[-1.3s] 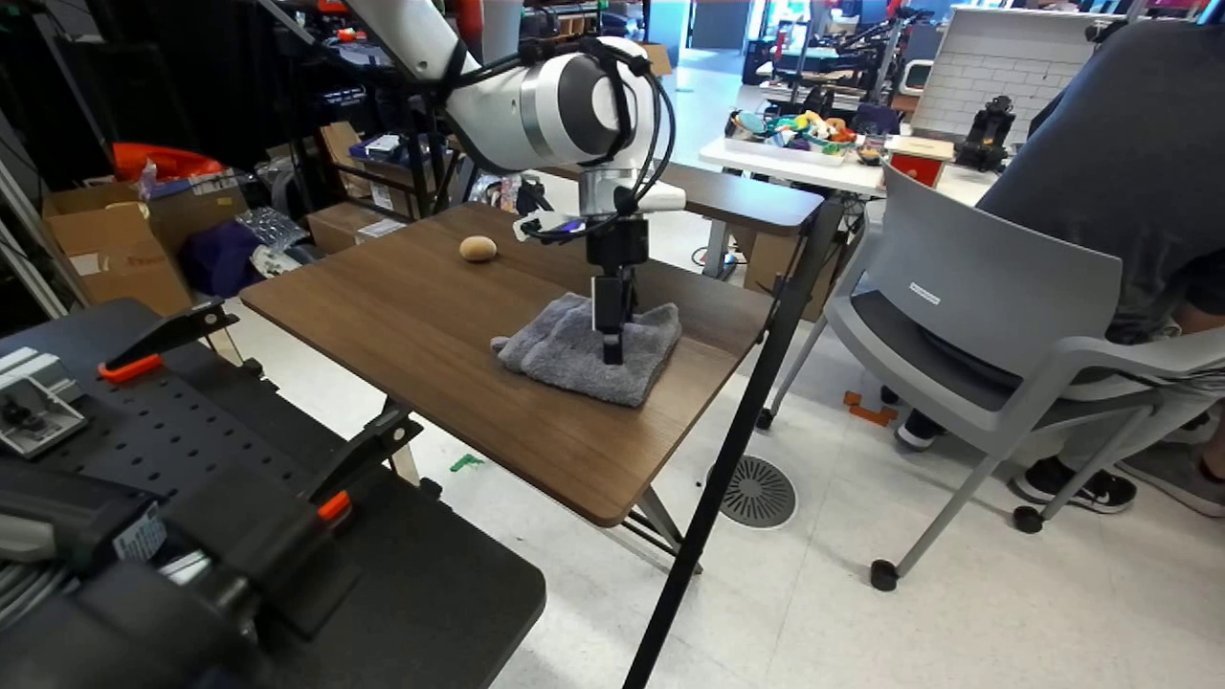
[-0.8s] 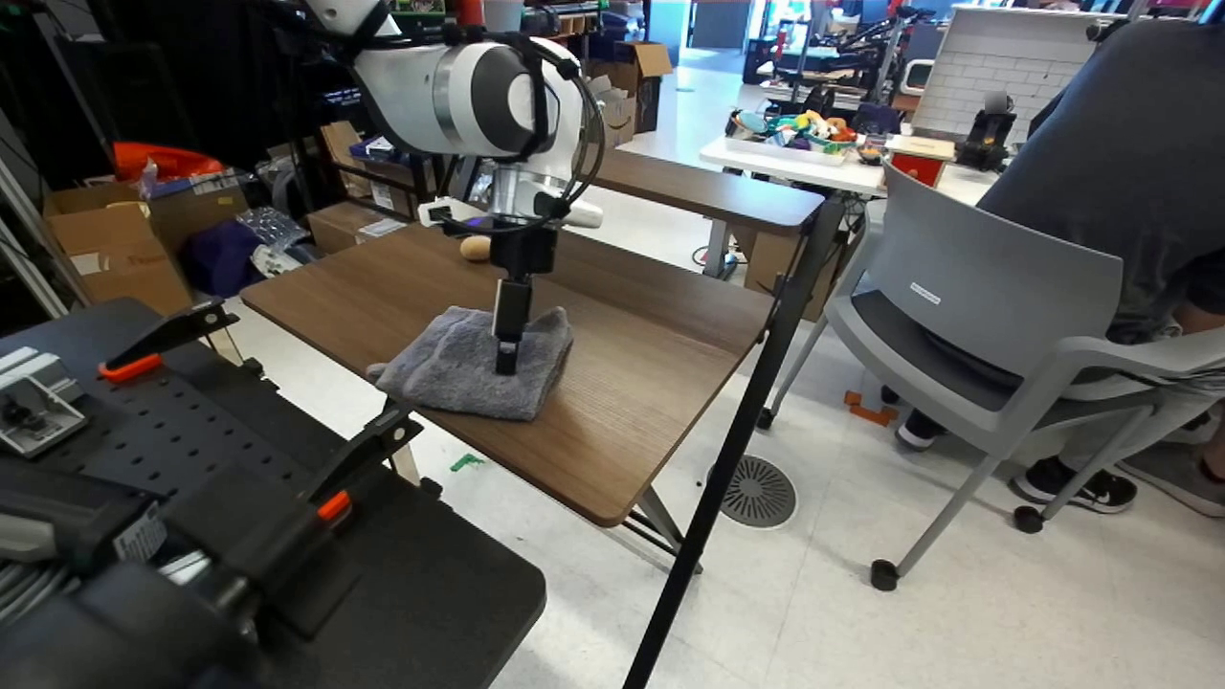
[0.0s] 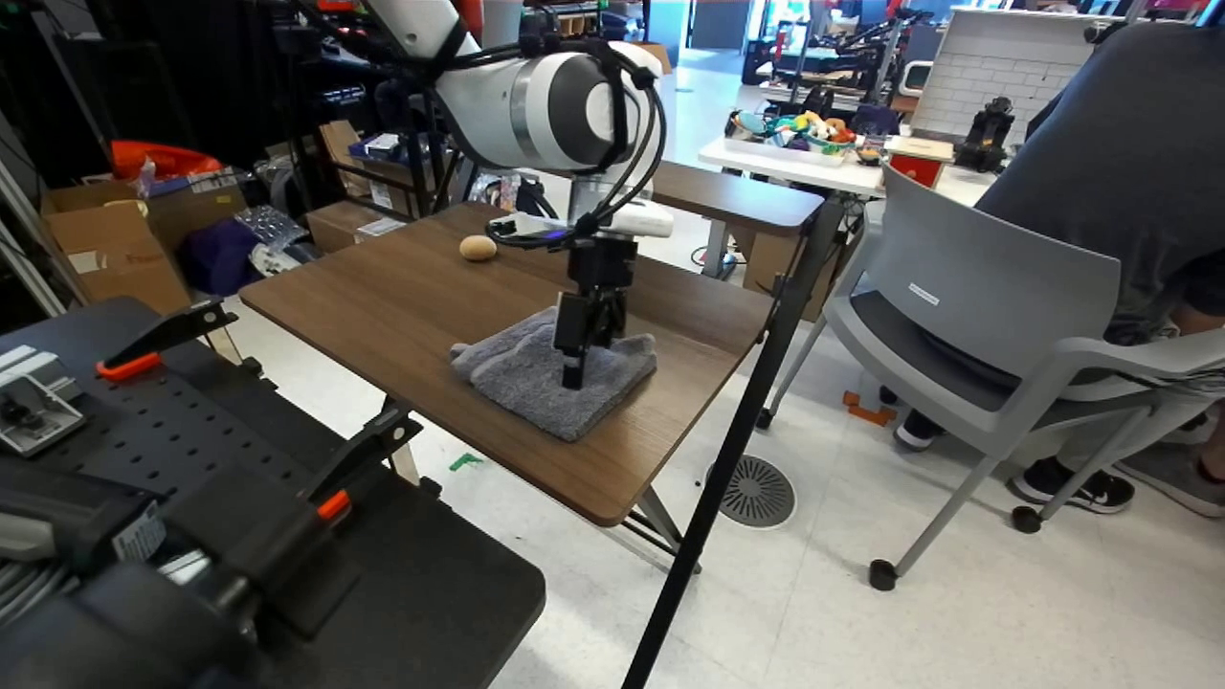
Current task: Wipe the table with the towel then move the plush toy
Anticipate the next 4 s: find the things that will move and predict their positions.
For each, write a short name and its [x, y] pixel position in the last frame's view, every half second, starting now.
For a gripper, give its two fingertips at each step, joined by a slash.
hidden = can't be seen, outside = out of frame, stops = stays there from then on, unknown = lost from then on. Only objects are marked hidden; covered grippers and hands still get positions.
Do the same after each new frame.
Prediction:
gray towel: [557, 371] [583, 352] [590, 327] [590, 314] [568, 319] [535, 316] [496, 318] [477, 323] [457, 329]
gripper: [574, 386]/[600, 371] [595, 378]/[625, 359] [610, 345]/[634, 313] [607, 346]/[633, 317] [580, 347]/[605, 325] [556, 336]/[577, 309] [518, 330]/[533, 297] [473, 341]/[485, 304] [443, 284]/[459, 239]

